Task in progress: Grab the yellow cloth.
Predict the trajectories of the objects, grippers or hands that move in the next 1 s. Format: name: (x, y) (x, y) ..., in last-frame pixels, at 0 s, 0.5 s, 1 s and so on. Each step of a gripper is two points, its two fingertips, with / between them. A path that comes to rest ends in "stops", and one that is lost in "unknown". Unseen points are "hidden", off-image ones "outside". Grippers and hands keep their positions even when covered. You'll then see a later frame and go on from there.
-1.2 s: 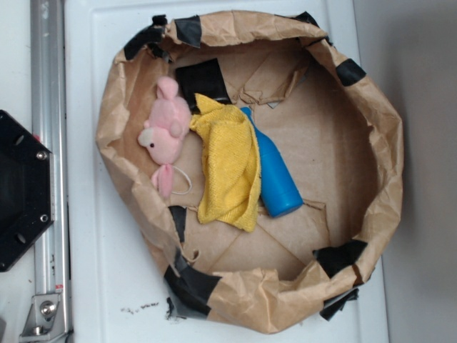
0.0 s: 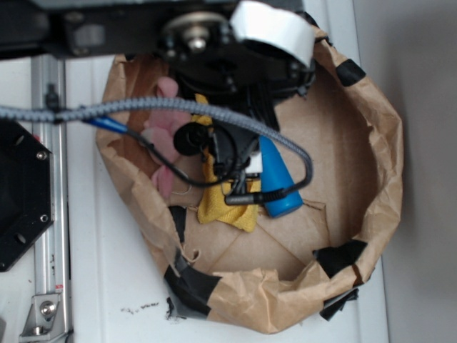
robot gripper: (237, 187)/(233, 114) (230, 191)/(230, 120) (218, 200)/(224, 132)

